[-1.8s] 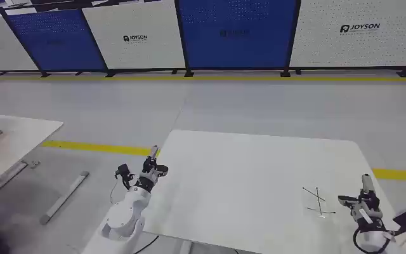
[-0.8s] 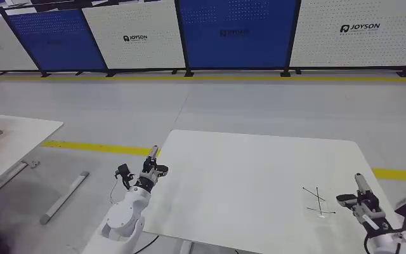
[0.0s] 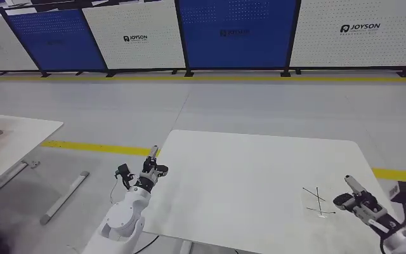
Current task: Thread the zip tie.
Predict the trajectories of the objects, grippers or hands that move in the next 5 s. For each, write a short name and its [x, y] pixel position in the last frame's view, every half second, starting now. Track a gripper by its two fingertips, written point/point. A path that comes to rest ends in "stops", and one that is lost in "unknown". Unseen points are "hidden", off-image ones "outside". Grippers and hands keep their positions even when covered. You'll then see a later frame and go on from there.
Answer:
robot's right gripper: [347, 177]/[337, 198] [321, 183]/[325, 205] [323, 187]/[332, 204] [314, 194]/[330, 207] [316, 194]/[335, 206] [317, 193]/[337, 207] [328, 197]/[352, 214] [324, 196]/[345, 213] [324, 198]/[349, 221] [324, 198]/[350, 222] [323, 201]/[353, 224]

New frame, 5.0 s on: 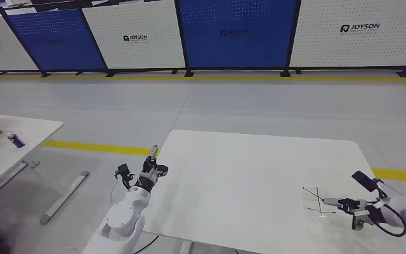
black zip tie: [321, 211] [321, 211] [321, 211] [321, 211] [321, 211] [323, 209] [326, 205] [323, 205] [310, 203] [298, 202] [287, 199]
robot's right gripper: [323, 201]/[353, 224] [324, 203]/[350, 223] [331, 209]/[344, 220] [330, 209]/[339, 216] [331, 210]/[337, 214] [335, 210]/[336, 211] [340, 207]/[341, 207] [340, 207]/[341, 207] [315, 203]/[315, 203] [315, 203]/[315, 203] [297, 192]/[297, 192]

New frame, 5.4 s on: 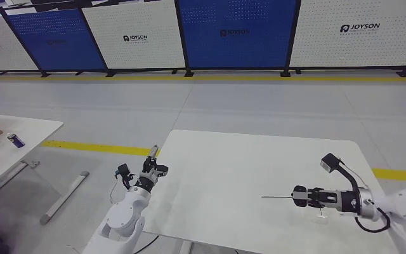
black zip tie: [278, 197] [272, 189] [263, 184] [261, 177] [260, 180] [260, 182] [258, 179] [256, 178] [254, 178] [251, 180] [247, 182]
robot's right gripper: [291, 196]/[291, 196] [284, 189]/[285, 189] [274, 184]/[274, 184] [273, 178]/[273, 178] [271, 183]/[271, 183] [270, 183]/[271, 183] [270, 177]/[270, 177] [269, 176]/[269, 175] [264, 177]/[265, 177] [262, 176]/[262, 175] [256, 180]/[256, 180]

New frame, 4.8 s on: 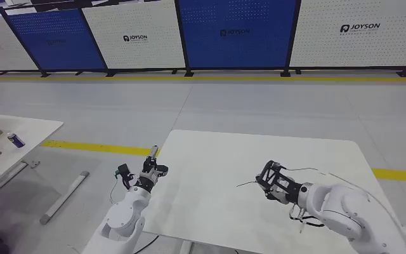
black zip tie: [248, 182] [246, 181] [241, 177] [242, 179] [244, 178] stops
robot's left gripper: [163, 166]/[155, 144] [163, 166]/[155, 144] [163, 166]/[155, 144] [163, 166]/[155, 144] [163, 166]/[155, 144] [163, 166]/[155, 144] [163, 166]/[155, 144] [170, 165]/[162, 141] [184, 176]/[185, 150] [199, 188]/[197, 160] [218, 192]/[217, 162]

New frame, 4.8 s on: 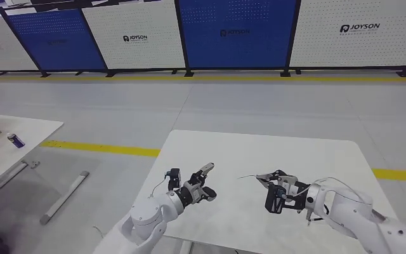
black zip tie: [247, 176] [245, 178] [243, 180] stops
robot's left gripper: [213, 191]/[212, 161] [219, 194]/[216, 162] [226, 199]/[218, 163] [236, 199]/[229, 163] [241, 198]/[232, 161] [242, 196]/[231, 160] [245, 191]/[238, 166] [246, 187]/[242, 171] [247, 184]/[245, 176] [247, 180]/[247, 180] [243, 177]/[243, 176]
robot's right gripper: [256, 176]/[256, 175] [255, 177]/[255, 177] [250, 180]/[251, 180] [250, 180]/[251, 180] [250, 180]/[251, 180] [250, 180]/[251, 180] [250, 180]/[251, 180] [250, 180]/[251, 180] [250, 180]/[251, 180] [250, 180]/[250, 180] [251, 187]/[254, 173]

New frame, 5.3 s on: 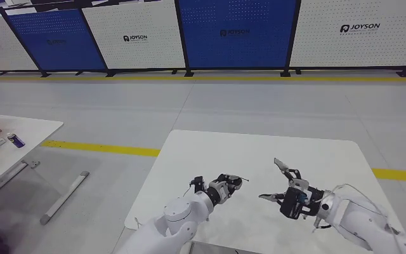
robot's right gripper: [260, 196]/[274, 159] [263, 194]/[284, 154] [256, 199]/[275, 167] [255, 198]/[274, 168] [254, 188]/[269, 172] [269, 174]/[271, 178] [271, 178]/[270, 186] [256, 179]/[258, 193] [256, 179]/[258, 193] [254, 180]/[256, 192] [251, 180]/[253, 192]

